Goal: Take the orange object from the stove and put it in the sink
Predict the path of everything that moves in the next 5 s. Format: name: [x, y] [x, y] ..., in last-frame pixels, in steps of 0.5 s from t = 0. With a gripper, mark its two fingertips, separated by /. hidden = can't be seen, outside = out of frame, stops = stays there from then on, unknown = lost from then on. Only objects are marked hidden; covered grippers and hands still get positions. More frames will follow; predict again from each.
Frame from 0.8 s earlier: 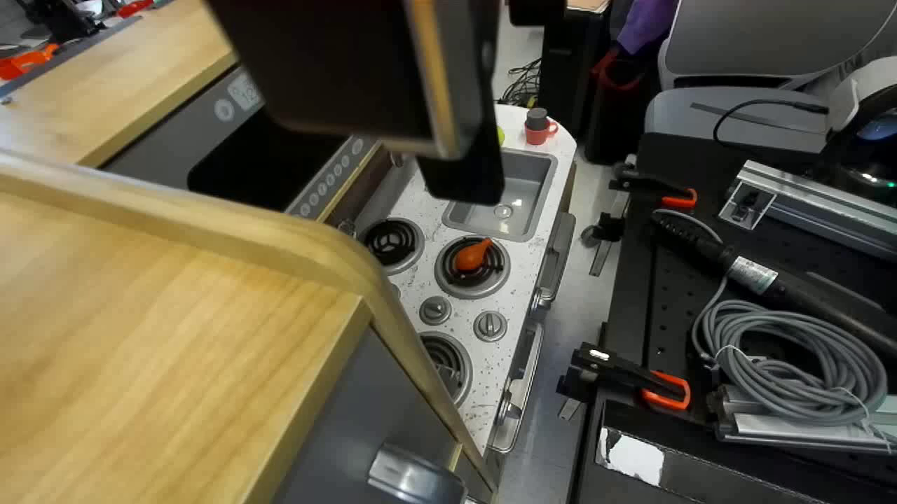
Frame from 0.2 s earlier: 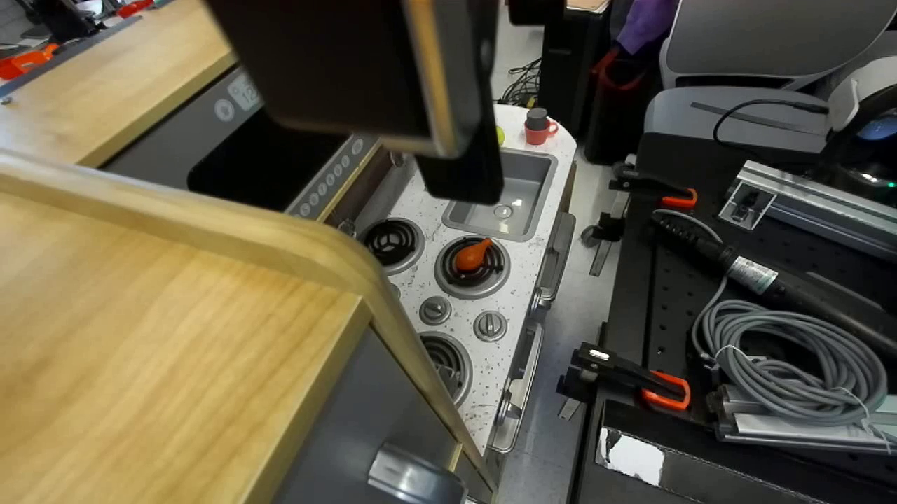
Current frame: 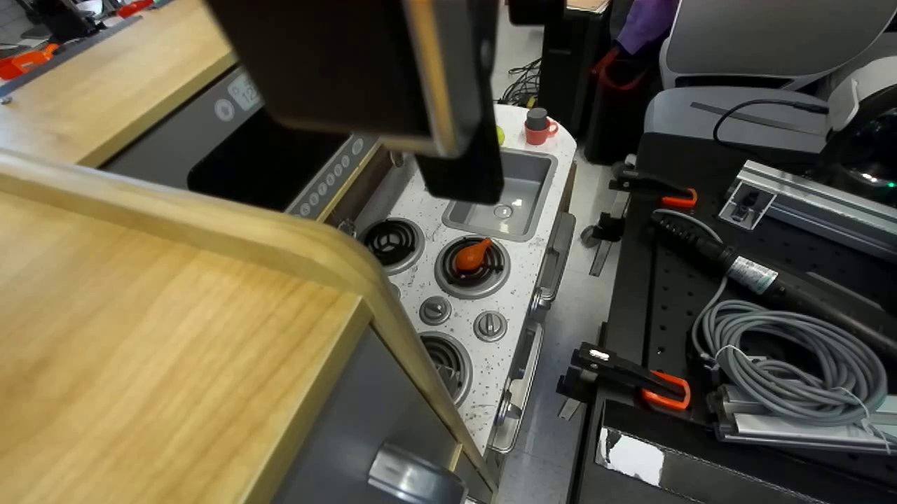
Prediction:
gripper: [536, 9]/[474, 162] outside/[480, 118] [508, 6]/[488, 71] [534, 96]/[528, 149] [548, 192]/[554, 241] [534, 208]/[541, 252] [514, 218]/[522, 260] [481, 214]/[490, 255] [460, 230]/[469, 271] [460, 244]/[468, 284] [464, 241]/[471, 280]

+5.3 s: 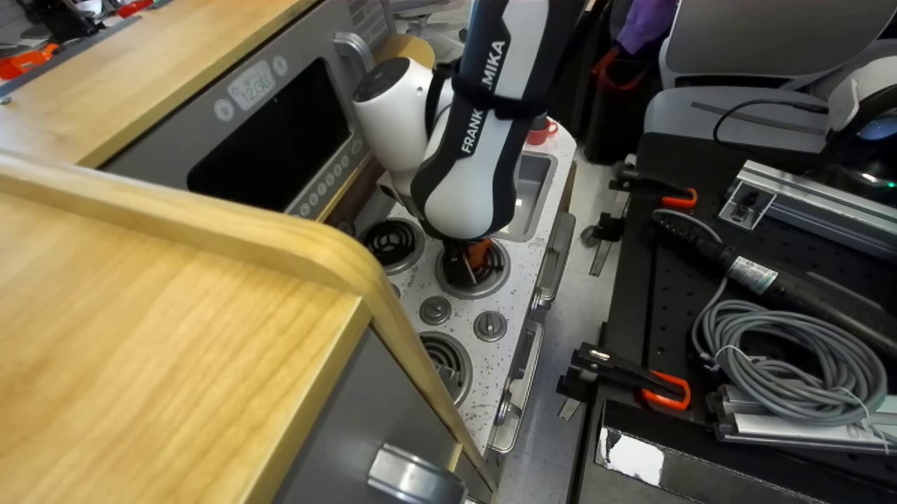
orange toy chicken drumstick: [474, 255] [478, 254] [497, 224] [521, 186] [542, 174] [531, 180] [514, 185] [508, 200] [508, 211] stops
gripper: [464, 242]/[471, 280] [468, 248]/[471, 271] [487, 228]/[489, 250] [520, 174]/[519, 195] [542, 165]/[538, 185] [531, 172]/[524, 191] [511, 179]/[502, 196] [504, 189]/[495, 206] [509, 207]/[500, 223] [507, 193]/[491, 224] [520, 157]/[501, 190]

